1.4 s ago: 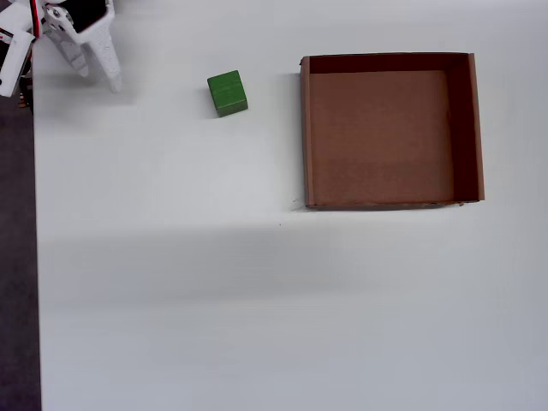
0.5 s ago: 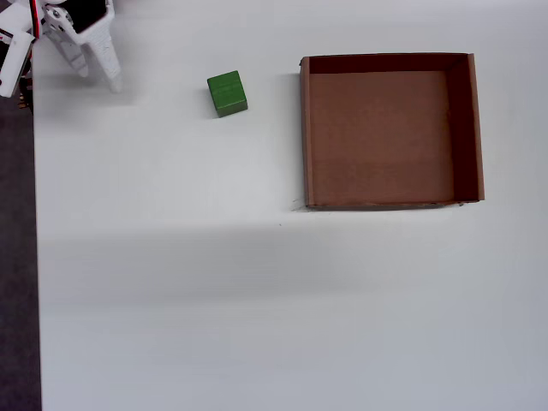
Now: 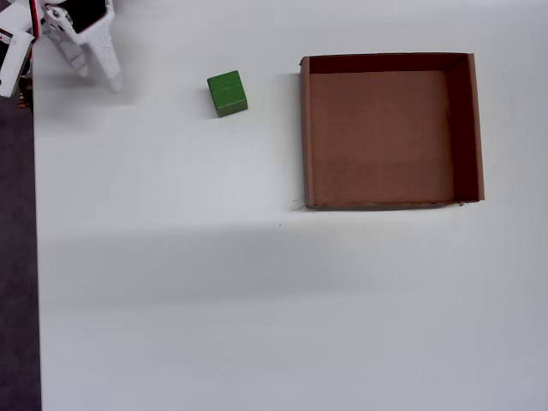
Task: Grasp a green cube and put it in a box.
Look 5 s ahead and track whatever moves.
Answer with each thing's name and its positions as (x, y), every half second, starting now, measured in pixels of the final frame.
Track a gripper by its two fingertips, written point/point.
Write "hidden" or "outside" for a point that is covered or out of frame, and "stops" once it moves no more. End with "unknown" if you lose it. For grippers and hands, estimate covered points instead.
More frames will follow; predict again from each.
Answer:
gripper: (86, 61)/(96, 72) (104, 78)/(116, 86) (137, 78)/(153, 83) (156, 79)/(173, 83) (161, 82)/(192, 89) (174, 79)/(206, 84) (182, 88)/(213, 92) (187, 91)/(218, 93) (192, 89)/(223, 89) (195, 89)/(220, 89) (197, 91)/(214, 91)

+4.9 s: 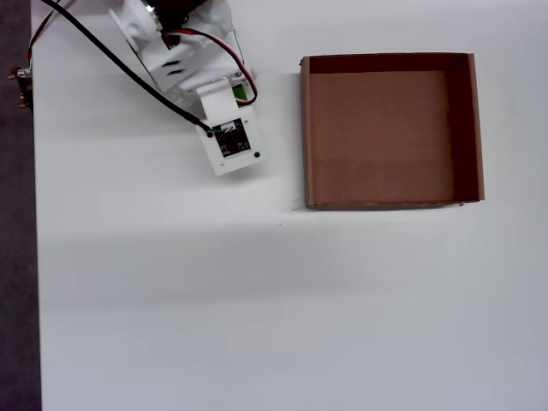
green cube: (228, 93) hidden hidden hidden hidden (351, 77) (350, 75) (341, 87) hidden hidden hidden
gripper: (197, 91)/(216, 91) (197, 91)/(208, 91) (199, 89)/(210, 89) (220, 86)/(232, 85) (257, 93)/(269, 91) (305, 103)/(317, 100) (320, 77)/(332, 74) (319, 100)/(330, 98) (320, 106)/(330, 104) (320, 107)/(337, 104) (314, 112)/(332, 110)

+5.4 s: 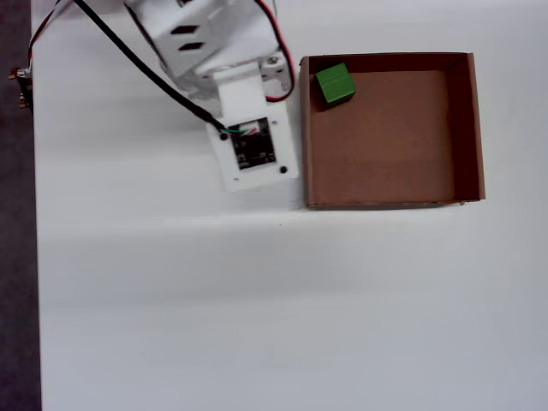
gripper: (228, 105)/(248, 106) (106, 59)/(120, 67) (89, 62)/(98, 73) (83, 60)/(92, 72) stops

